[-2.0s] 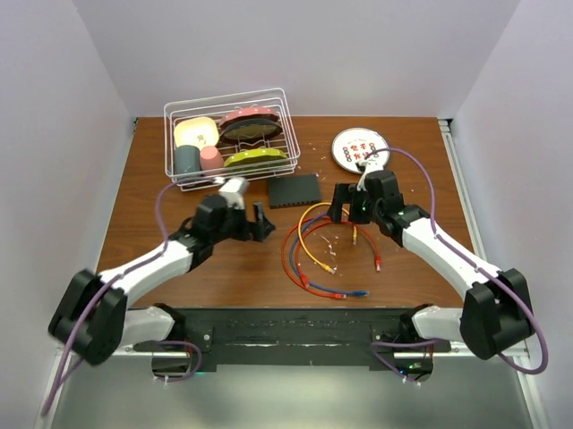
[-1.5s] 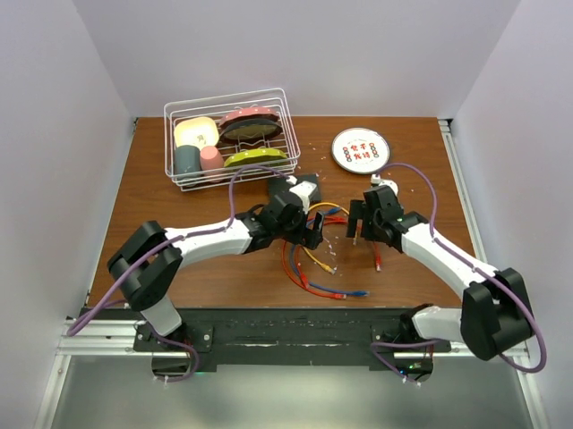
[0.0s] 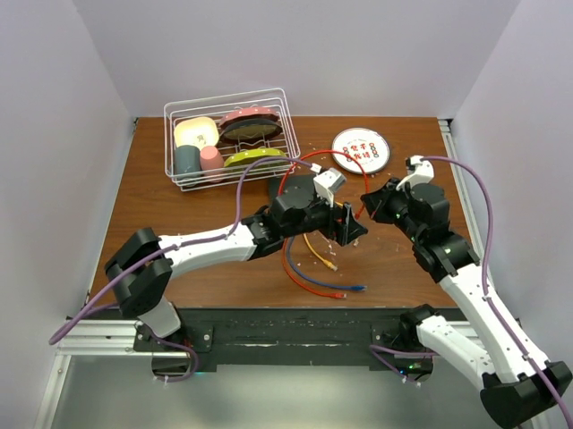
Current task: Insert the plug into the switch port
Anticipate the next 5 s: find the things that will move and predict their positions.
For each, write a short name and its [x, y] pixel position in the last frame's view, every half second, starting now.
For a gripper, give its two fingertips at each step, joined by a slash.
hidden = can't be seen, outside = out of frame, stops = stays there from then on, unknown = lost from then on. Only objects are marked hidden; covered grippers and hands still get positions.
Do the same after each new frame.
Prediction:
red ethernet cable: [326, 176] [326, 176] [326, 175] [317, 170] [318, 190] [305, 178] [302, 180] [303, 192] [311, 200] [323, 209] [332, 204]
robot's left gripper: [348, 214]/[367, 229] [363, 221]/[367, 225] [356, 229]/[360, 233] [342, 223]/[342, 224] [321, 248]/[321, 248] [307, 233]/[307, 233] [301, 233]/[301, 233] [298, 242]/[298, 242] [294, 245]/[294, 245] [290, 243]/[290, 243] [274, 210]/[287, 222]
robot's right gripper: [364, 196]/[364, 196] [362, 198]/[362, 198] [365, 196]/[365, 196] [356, 194]/[370, 196] [324, 212]/[344, 196] [313, 231]/[322, 218] [311, 236]/[319, 222] [304, 238]/[314, 220] [294, 241]/[299, 232] [295, 238]/[295, 237] [305, 227]/[306, 227]

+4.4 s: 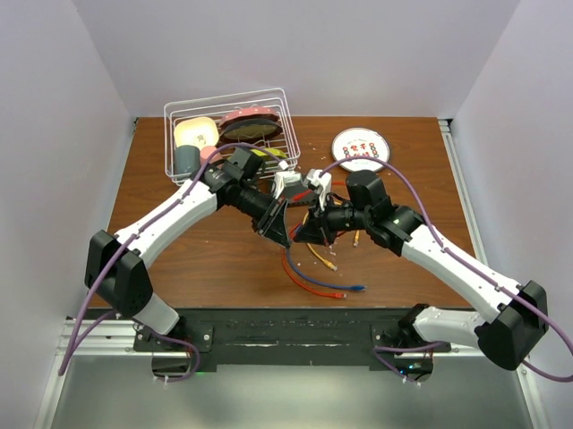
red ethernet cable: [322, 210] [331, 205] [339, 200] [343, 202] [334, 201] [329, 200] [329, 201] [331, 203] [335, 207] [340, 211] [356, 211]
robot's left gripper: [290, 244]/[290, 244] [276, 212]/[288, 223] [282, 193]/[292, 204] [295, 194]/[296, 195] [294, 195]/[294, 195] [290, 198]/[290, 198] [290, 199]/[290, 199] [292, 202]/[292, 202] [293, 202]/[293, 202] [287, 201]/[298, 201] [265, 194]/[287, 195]
robot's right gripper: [295, 238]/[295, 238] [302, 233]/[302, 233] [303, 206]/[303, 206] [302, 205]/[303, 205] [304, 196]/[321, 186] [303, 209]/[320, 197] [298, 215]/[310, 205] [296, 213]/[304, 207] [296, 218]/[303, 212] [301, 216]/[302, 216] [321, 203]/[322, 203]

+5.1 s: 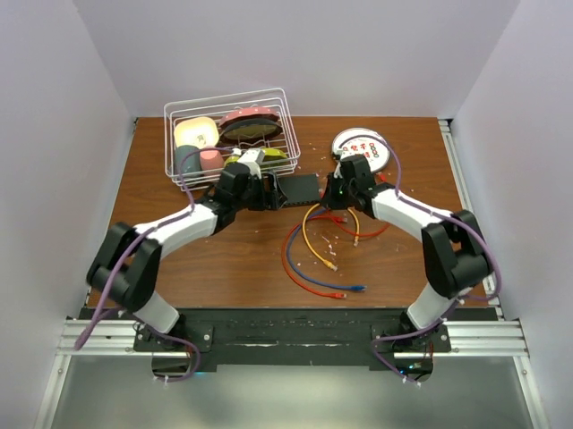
black network switch: [294, 190] [294, 190] [294, 190] [277, 196] [273, 204] [258, 208] [256, 208] [256, 209] [249, 222] stops
red ethernet cable: [364, 210] [367, 201] [365, 200] [354, 199] [351, 200] [335, 202] [335, 201] [331, 199] [316, 205] [318, 214] [320, 225]
robot's left gripper: [264, 197]/[285, 198] [264, 189]/[282, 190] [267, 179]/[284, 178] [271, 194]/[286, 193] [255, 209]/[271, 207] [230, 217]/[246, 211] [225, 224]/[242, 219] [236, 227]/[252, 224] [238, 246]/[255, 244] [227, 232]/[247, 231] [225, 215]/[243, 213]
robot's right gripper: [322, 203]/[323, 203] [326, 185]/[327, 185] [320, 188]/[321, 188] [303, 195]/[304, 195] [298, 197]/[299, 197] [279, 200]/[280, 200] [281, 196]/[282, 196] [272, 195]/[273, 195] [259, 202]/[259, 202] [267, 222]/[268, 222] [288, 240]/[289, 240]

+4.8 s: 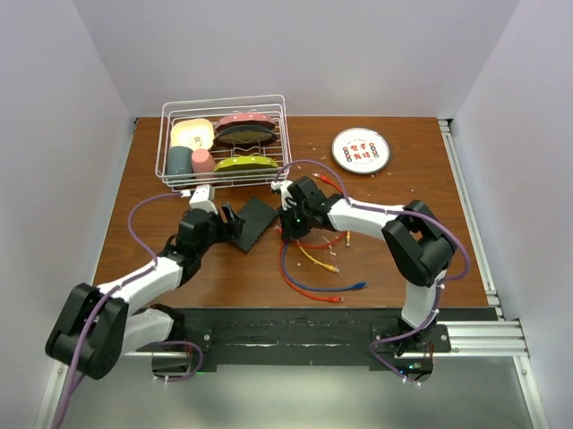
red ethernet cable: [322, 223] [317, 230] [311, 238] stops
robot's left gripper: [223, 222]/[242, 220] [233, 214]/[248, 213] [235, 215]/[247, 214] [232, 214]/[244, 213] [234, 216]/[245, 215] [236, 218]/[245, 217] [237, 218]/[246, 217] [237, 218]/[245, 217] [237, 220]/[243, 219] [236, 221]/[242, 220] [232, 224]/[240, 221]
robot's right gripper: [284, 238]/[285, 237] [283, 247]/[283, 247] [270, 259]/[270, 258] [264, 256]/[264, 256] [268, 253]/[269, 253] [267, 253]/[267, 252] [266, 252]/[266, 251] stops

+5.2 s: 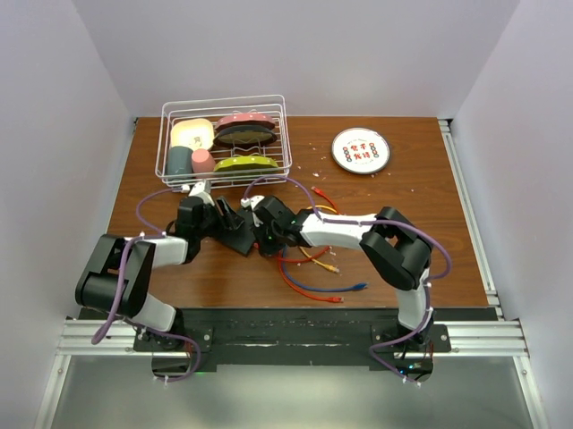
yellow ethernet cable: [320, 234] [320, 234] [320, 234] [320, 234] [320, 228] [312, 199] [310, 204] [303, 232] [292, 255] stops
robot's left gripper: [230, 223]/[243, 219] [227, 224]/[243, 220] [220, 214]/[239, 211] [220, 216]/[239, 213] [220, 221]/[239, 218] [218, 226]/[236, 224] [218, 231]/[236, 229] [223, 232]/[240, 229] [227, 230]/[244, 228] [237, 218]/[255, 219] [253, 209]/[271, 212]
robot's right gripper: [262, 250]/[263, 250] [252, 253]/[261, 247] [266, 236]/[286, 225] [296, 222]/[310, 218] [297, 230]/[297, 230] [290, 202]/[290, 202] [298, 204]/[298, 204] [288, 244]/[288, 244] [289, 249]/[311, 236] [292, 231]/[318, 221] [324, 228]/[351, 229]

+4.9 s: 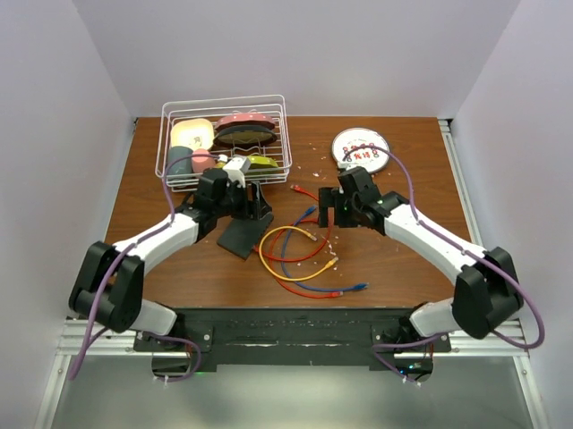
yellow ethernet cable: [292, 255] [292, 255] [292, 255] [284, 265] [290, 268] [290, 268] [290, 268] [292, 261] [297, 239] [282, 245] [274, 253]
robot's left gripper: [252, 205]/[270, 208] [256, 207]/[273, 211] [255, 207]/[272, 212] [253, 207]/[270, 213] [251, 209]/[268, 214] [252, 203]/[269, 207] [253, 203]/[270, 207] [252, 203]/[269, 207] [245, 198]/[263, 202] [237, 189]/[254, 192] [249, 187]/[262, 191]
robot's right gripper: [319, 222]/[348, 221] [321, 244]/[345, 248] [325, 263]/[343, 266] [316, 260]/[321, 262] [324, 237]/[324, 237] [315, 212]/[332, 208] [323, 243]/[335, 241] [324, 248]/[325, 248] [321, 210]/[321, 210] [285, 188]/[285, 187] [272, 217]/[272, 217]

